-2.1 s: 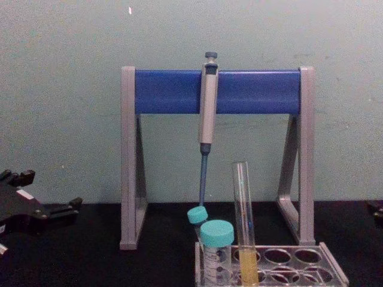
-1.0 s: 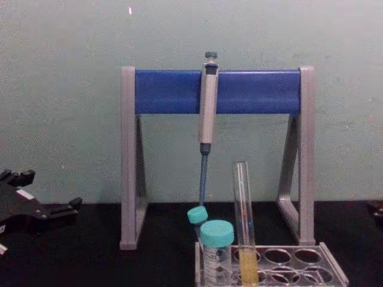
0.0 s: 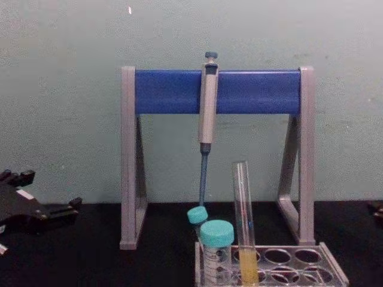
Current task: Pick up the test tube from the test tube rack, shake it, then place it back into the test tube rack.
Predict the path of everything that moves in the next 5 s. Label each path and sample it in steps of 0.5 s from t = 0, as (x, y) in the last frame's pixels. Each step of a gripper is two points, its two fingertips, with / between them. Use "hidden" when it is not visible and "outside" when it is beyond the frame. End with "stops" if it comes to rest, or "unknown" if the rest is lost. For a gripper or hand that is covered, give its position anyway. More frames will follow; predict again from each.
robot's right gripper: (372, 205)/outside (372, 205)/outside (372, 205)/outside (374, 210)/outside (340, 221)/outside (294, 223)/(333, 201) (252, 216)/(289, 196) (227, 213)/(264, 194) (222, 214)/(259, 196) (223, 213)/(258, 196) (232, 208)/(250, 199)

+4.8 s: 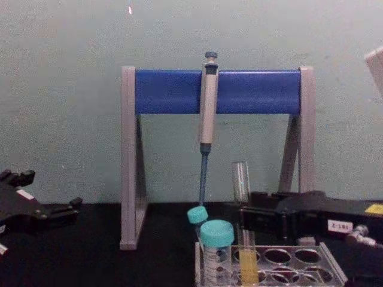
glass test tube with yellow liquid: (246, 233) (247, 233) (249, 230) (249, 224) (248, 219) (255, 203) (265, 155) (273, 138) (277, 133) (270, 135) (263, 137)
robot's right gripper: (228, 210)/(253, 198) (238, 206)/(247, 202) (238, 206)/(247, 202) (241, 190)/(250, 186) (239, 189)/(248, 184) (247, 175)/(256, 170) (259, 120)/(268, 116) (264, 98)/(273, 95) (288, 101)/(297, 98) (285, 118)/(294, 115) (259, 103)/(269, 100)

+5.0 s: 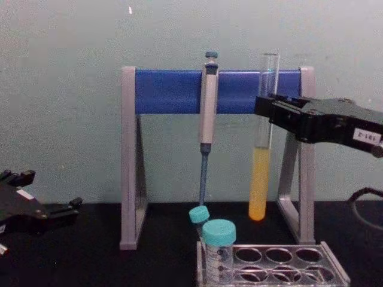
glass test tube with yellow liquid: (263, 137) (292, 142) (309, 144) (280, 139) (276, 134) (301, 138) (289, 142) (275, 133) (281, 126) (281, 127) (278, 146)
robot's right gripper: (259, 103)/(269, 100) (280, 100)/(289, 97) (308, 117)/(318, 113) (266, 110)/(276, 107) (270, 98)/(279, 95) (301, 99)/(311, 96) (285, 114)/(294, 111) (267, 95)/(277, 93) (278, 91)/(288, 89) (277, 93)/(287, 90) (273, 109)/(281, 105)

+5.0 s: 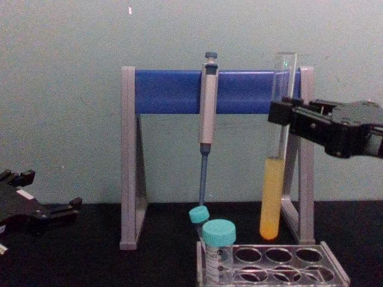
glass test tube with yellow liquid: (278, 146) (270, 166) (263, 185) (261, 194) (257, 208) (256, 221) (255, 232) (255, 235) (253, 235) (250, 233) (248, 233)
robot's right gripper: (273, 109)/(281, 105) (265, 135)/(273, 130) (258, 148)/(266, 143) (257, 156)/(266, 152) (252, 173)/(261, 168) (250, 190)/(259, 185) (250, 205)/(258, 199) (249, 210)/(258, 204) (246, 211)/(259, 202) (236, 217)/(266, 196) (235, 215)/(271, 191)

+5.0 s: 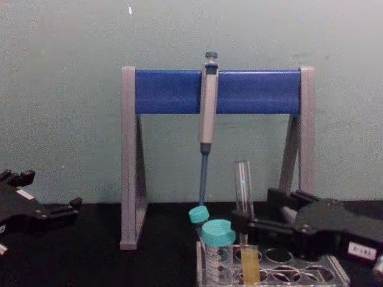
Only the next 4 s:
robot's right gripper: (235, 215)/(271, 191) (258, 126)/(296, 108) (319, 96)/(367, 81) (355, 154)/outside (356, 232)/outside (351, 257)/outside (350, 255)/outside stops

